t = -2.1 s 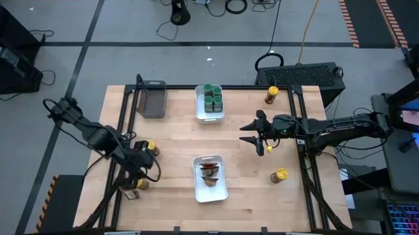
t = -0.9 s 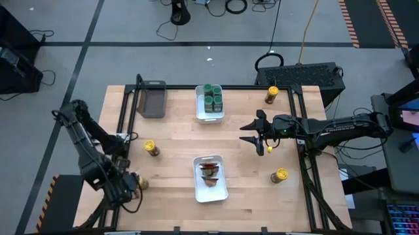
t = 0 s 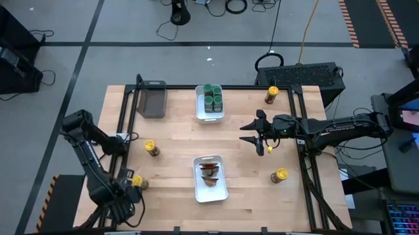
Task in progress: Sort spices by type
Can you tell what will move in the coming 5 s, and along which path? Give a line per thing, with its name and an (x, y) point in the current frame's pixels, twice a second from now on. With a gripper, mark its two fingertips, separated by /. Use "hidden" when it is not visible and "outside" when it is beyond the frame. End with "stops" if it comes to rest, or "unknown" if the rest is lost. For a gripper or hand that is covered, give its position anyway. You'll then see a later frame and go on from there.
orange-brown spice packet: hidden hidden hidden hidden hidden (178, 193) (200, 185) (212, 189) (215, 193) (214, 190) (213, 186)
robot's left gripper: (125, 190)/(122, 200) (128, 190)/(124, 199) (127, 194)/(126, 195) (128, 194)/(128, 194) (145, 195)/(145, 195) (172, 190)/(172, 190) (189, 178)/(189, 178) (201, 186)/(201, 186) (202, 190)/(202, 190) (202, 187)/(202, 187) (205, 181)/(205, 181)
robot's right gripper: (239, 137)/(240, 129) (239, 137)/(240, 130) (239, 137)/(240, 130) (239, 137)/(240, 130) (239, 137)/(239, 129) (239, 137)/(239, 129) (240, 138)/(240, 130) (241, 146)/(241, 138) (242, 152)/(242, 144) stops

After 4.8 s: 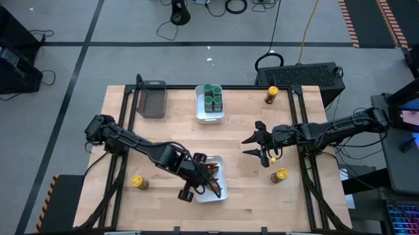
brown spice packet: (210, 181) hidden hidden (206, 192) stops
robot's left gripper: (204, 184)/(204, 184) (205, 180)/(205, 180) (203, 180)/(203, 180) (204, 178)/(203, 181) (203, 175)/(202, 179) (190, 161)/(189, 164) (181, 153)/(180, 155) (178, 153)/(177, 154) (174, 136)/(174, 138) (166, 127)/(166, 129) (161, 120)/(162, 121)
robot's right gripper: (242, 152)/(242, 144) (242, 152)/(242, 144) (242, 152)/(242, 144) (242, 152)/(242, 144) (242, 152)/(242, 144) (242, 152)/(241, 144) (237, 152)/(236, 144) (233, 142)/(233, 134) (233, 127)/(234, 120) (238, 116)/(240, 109) (248, 110)/(251, 104)

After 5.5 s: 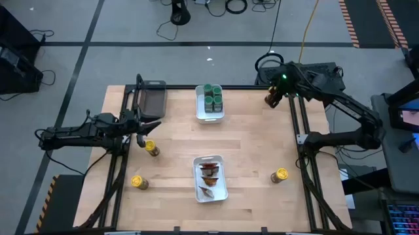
yellow-lidded spice jar: (271, 95) (271, 95) (271, 95) (271, 95) (271, 95) (271, 95) (271, 95) (269, 97) (259, 107) (247, 116) (238, 123)
robot's left gripper: (161, 118)/(162, 123) (162, 119)/(163, 127) (162, 119)/(163, 127) (162, 119)/(163, 127) (162, 119)/(163, 127) (162, 119)/(163, 127) (162, 119)/(163, 127) (162, 119)/(163, 127) (164, 122)/(164, 131) (170, 124)/(170, 133) (171, 125)/(171, 133)
robot's right gripper: (269, 91)/(275, 85) (270, 91)/(280, 84) (270, 93)/(280, 86) (270, 94)/(280, 87) (269, 94)/(278, 88) (268, 96)/(277, 90) (269, 95)/(276, 91) (268, 98)/(274, 94) (258, 107)/(262, 101) (243, 118)/(245, 111) (234, 128)/(235, 119)

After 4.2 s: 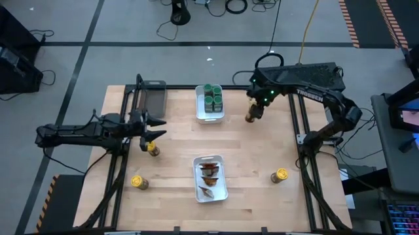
yellow-lidded spice jar: (252, 112) (243, 119) (235, 125) (230, 130) (227, 130) stops
robot's left gripper: (167, 123)/(167, 132) (171, 125)/(171, 133) (171, 125)/(171, 133) (171, 125)/(171, 133) (171, 125)/(171, 133) (171, 125)/(171, 133) (171, 125)/(171, 133) (176, 126)/(176, 134) (193, 120)/(194, 130) (221, 118)/(224, 132) (234, 120)/(235, 133)
robot's right gripper: (252, 112)/(255, 106) (239, 124)/(240, 116) (233, 127)/(234, 119) (230, 130)/(231, 122) (229, 129)/(230, 121) (227, 131)/(229, 122) (226, 131)/(228, 121) (230, 130)/(231, 119) (241, 126)/(242, 115) (252, 124)/(256, 113) (252, 125)/(256, 115)

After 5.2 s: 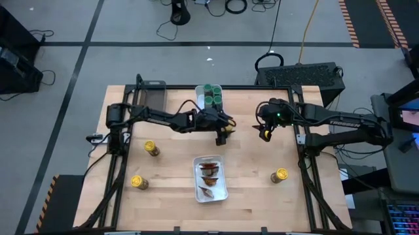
yellow-lidded spice jar: (227, 129) (227, 129) (227, 129) (227, 129) (227, 130) (226, 129) (216, 118) (185, 94) (169, 88) (157, 85) (159, 88)
robot's left gripper: (233, 118)/(235, 131) (231, 120)/(233, 132) (231, 121)/(233, 133) (229, 122)/(231, 134) (230, 121)/(232, 133) (231, 122)/(232, 132) (222, 109)/(223, 120) (177, 79)/(184, 87) (151, 77)/(161, 79) (152, 78)/(162, 80) (155, 81)/(164, 84)

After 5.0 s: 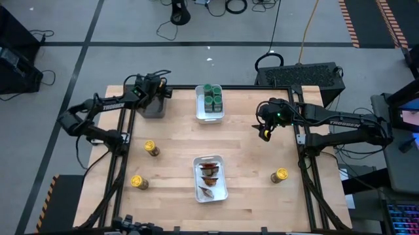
robot's left gripper: (155, 81)/(164, 84) (155, 82)/(165, 85) (154, 80)/(166, 85) (151, 83)/(163, 89) (170, 115)/(173, 125) (166, 143)/(167, 155) (154, 137)/(155, 152) (152, 138)/(153, 152) (152, 139)/(152, 153) stops

